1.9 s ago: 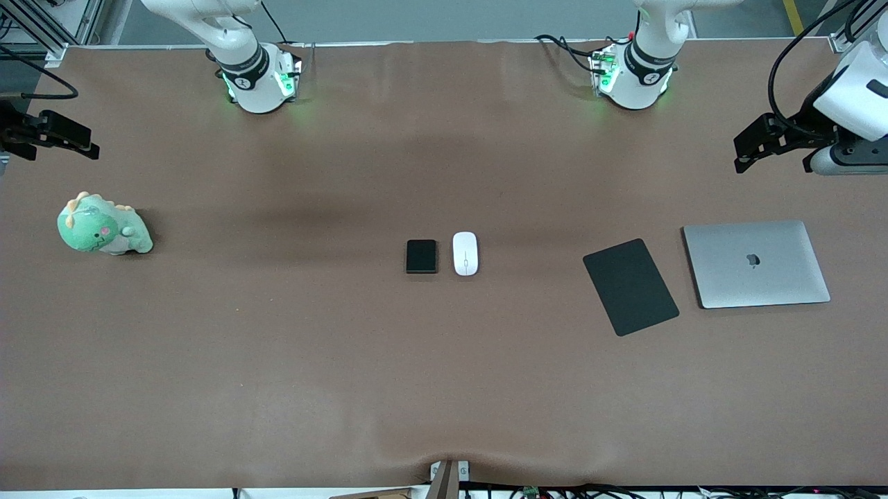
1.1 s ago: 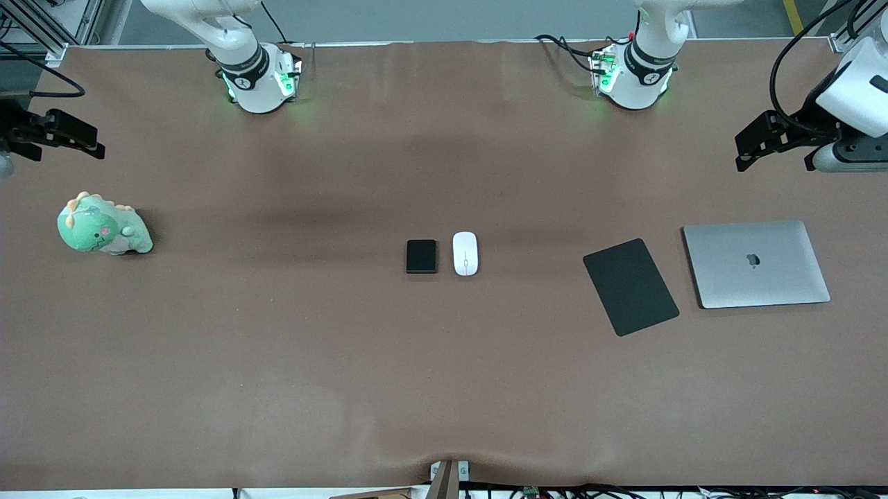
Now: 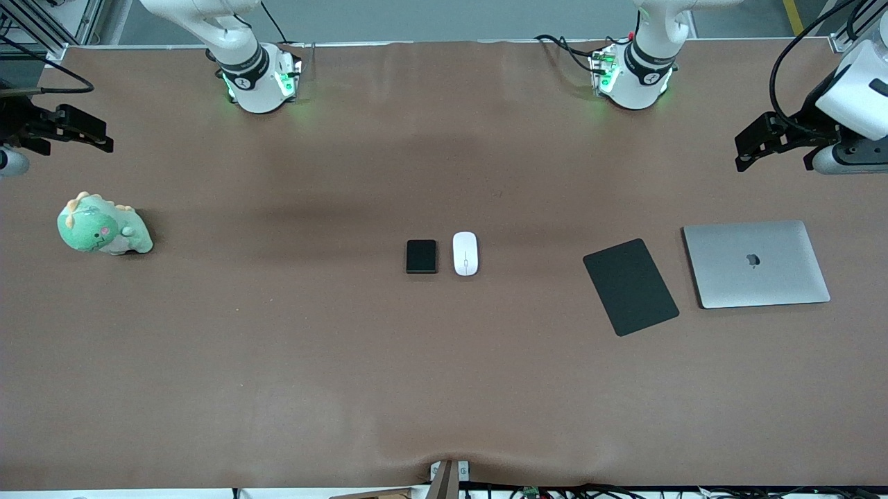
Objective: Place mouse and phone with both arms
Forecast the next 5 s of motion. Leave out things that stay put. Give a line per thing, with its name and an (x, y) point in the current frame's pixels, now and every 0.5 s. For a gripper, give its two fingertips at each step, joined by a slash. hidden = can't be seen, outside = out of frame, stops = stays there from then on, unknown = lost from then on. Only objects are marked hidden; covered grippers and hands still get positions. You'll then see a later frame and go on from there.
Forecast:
robot's left gripper: (741, 167)/(804, 165) (738, 166)/(801, 165) (734, 167)/(797, 167) (733, 169)/(795, 168) (680, 190)/(739, 186) (621, 213)/(675, 209) (542, 226)/(592, 217) (500, 230)/(546, 221) (458, 236)/(499, 227) (444, 232)/(482, 229) (442, 236)/(479, 233)
robot's right gripper: (53, 150)/(111, 147) (55, 149)/(112, 146) (55, 150)/(113, 148) (53, 150)/(111, 148) (50, 150)/(107, 149) (50, 151)/(107, 149) (53, 153)/(109, 151) (59, 155)/(115, 152) (74, 175)/(127, 172) (83, 207)/(135, 196) (114, 221)/(161, 210)

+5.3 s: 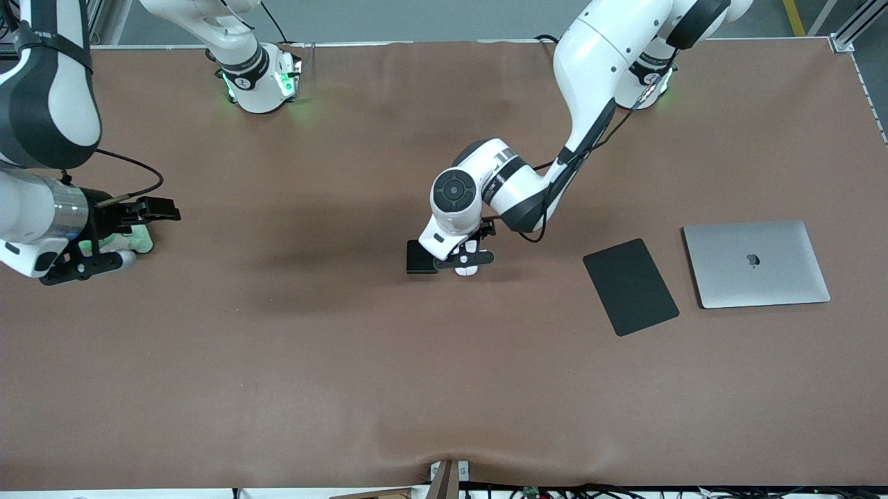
white computer mouse: (465, 254) (465, 254) hidden hidden hidden hidden (633, 283) (642, 284) (655, 287) (657, 288) (640, 285)
robot's left gripper: (443, 239)/(479, 235) (445, 247)/(480, 244) (448, 251)/(481, 248) (453, 252)/(475, 250) (468, 267)/(493, 267) (537, 279)/(565, 278) (606, 288)/(634, 285) (648, 288)/(676, 284) (666, 290)/(692, 285) (646, 290)/(670, 283) (629, 287)/(652, 281)
robot's right gripper: (132, 227)/(177, 215) (164, 225)/(209, 215) (194, 226)/(238, 220) (214, 229)/(257, 226) (249, 227)/(292, 225) (279, 231)/(321, 231) (322, 240)/(363, 241) (360, 251)/(398, 253) (385, 254)/(420, 257) (400, 254)/(435, 256) (405, 253)/(439, 255)

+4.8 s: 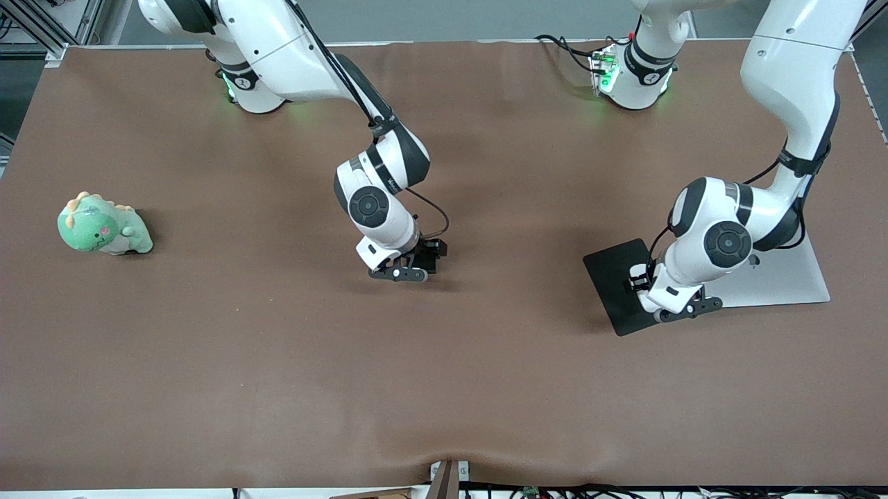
small black phone: (420, 256) (420, 256) (423, 258) (415, 259) (379, 262) (322, 255) (271, 249) (230, 244) (207, 240) (181, 234) (193, 237)
robot's left gripper: (634, 288)/(657, 282) (622, 284)/(645, 279) (621, 285)/(643, 281) (617, 291)/(649, 285) (656, 301)/(699, 292) (686, 284)/(737, 276) (714, 227)/(775, 223) (755, 188)/(822, 188) (786, 165)/(852, 163) stops
robot's right gripper: (404, 252)/(438, 254) (409, 254)/(442, 255) (412, 254)/(440, 255) (400, 253)/(429, 255) (366, 252)/(396, 258) (313, 244)/(342, 251) (259, 241)/(288, 247) (217, 239)/(246, 241) (193, 237)/(222, 238) (168, 230)/(196, 232) (179, 231)/(206, 233)

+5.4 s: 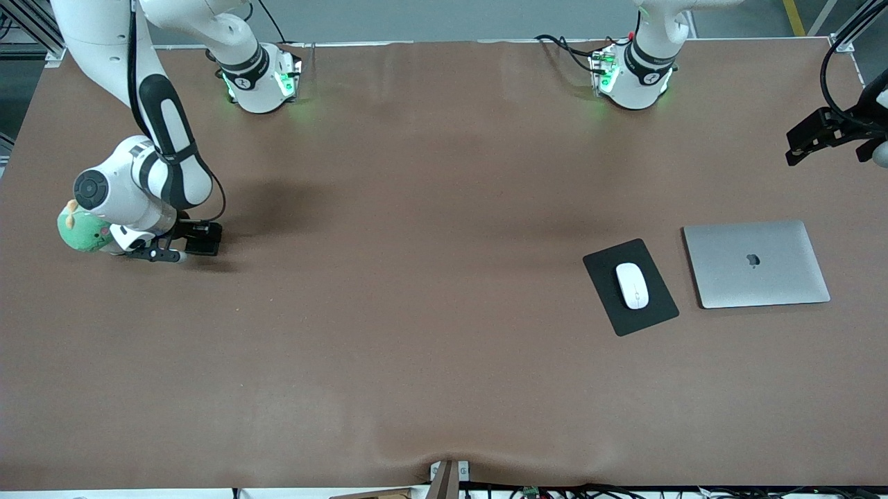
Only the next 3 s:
robot's left gripper: (791, 161)/(857, 157) (790, 161)/(856, 157) (786, 161)/(851, 158) (783, 160)/(848, 158) (784, 160)/(849, 158) (778, 160)/(842, 158) (770, 159)/(832, 159)
robot's right gripper: (191, 235)/(218, 237) (187, 234)/(218, 236) (184, 243)/(216, 242) (167, 243)/(201, 238) (137, 246)/(175, 238) (99, 248)/(141, 238) (77, 244)/(121, 229)

